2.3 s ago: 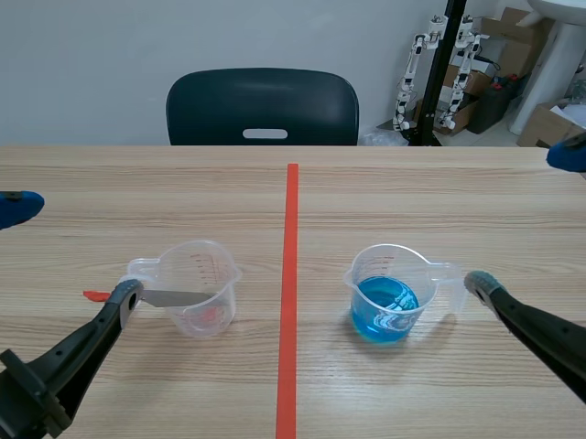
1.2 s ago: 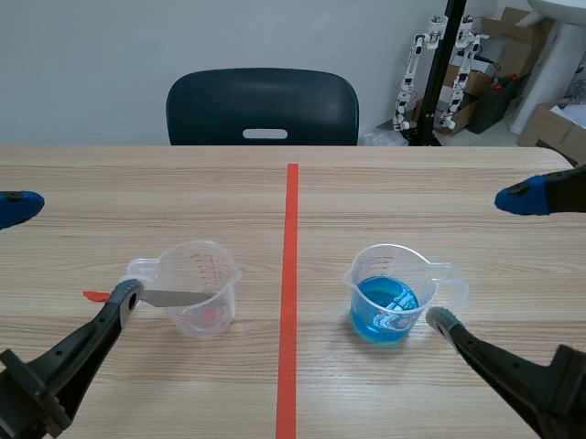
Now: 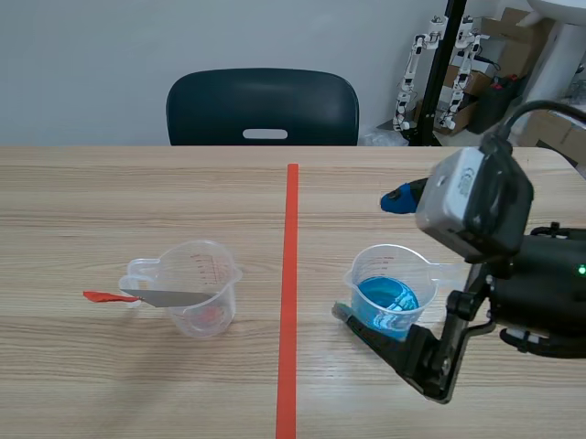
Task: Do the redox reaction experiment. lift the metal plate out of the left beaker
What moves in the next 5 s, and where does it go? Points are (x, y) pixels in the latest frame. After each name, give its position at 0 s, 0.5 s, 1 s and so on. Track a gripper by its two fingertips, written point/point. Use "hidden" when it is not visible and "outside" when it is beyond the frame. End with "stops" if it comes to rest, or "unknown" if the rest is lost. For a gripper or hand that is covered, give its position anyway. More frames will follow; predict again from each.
robot's right gripper: (346, 305)/(391, 209) (272, 336)/(304, 228) (204, 342)/(231, 235) (153, 320)/(182, 223) (143, 336)/(166, 252) (146, 336)/(168, 256) (159, 342)/(176, 269) (157, 328)/(167, 280) (158, 308)/(160, 297) (159, 287)/(159, 286) (160, 287)/(160, 286)

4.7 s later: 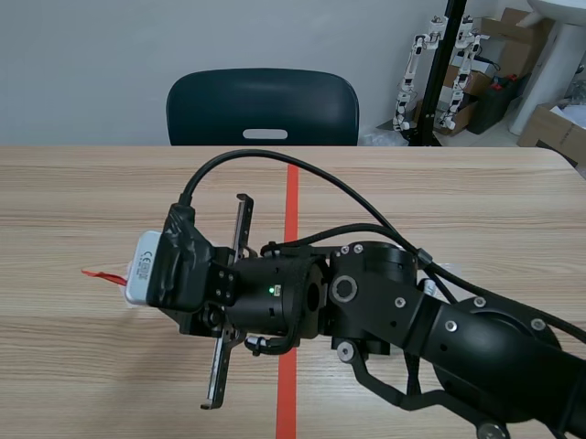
metal plate with red tab: (164, 292) (164, 292) (159, 289) (160, 280) (170, 262) (181, 243) (166, 203) (152, 160) stops
robot's right gripper: (160, 287)/(160, 286) (159, 289)/(160, 284) (151, 291)/(154, 281) (146, 285)/(146, 284) (173, 248)/(173, 247) (186, 219)/(187, 218) (168, 149)/(168, 149) (152, 88)/(153, 87) (152, 86)/(153, 85) (154, 91)/(155, 91) (154, 92)/(155, 91)

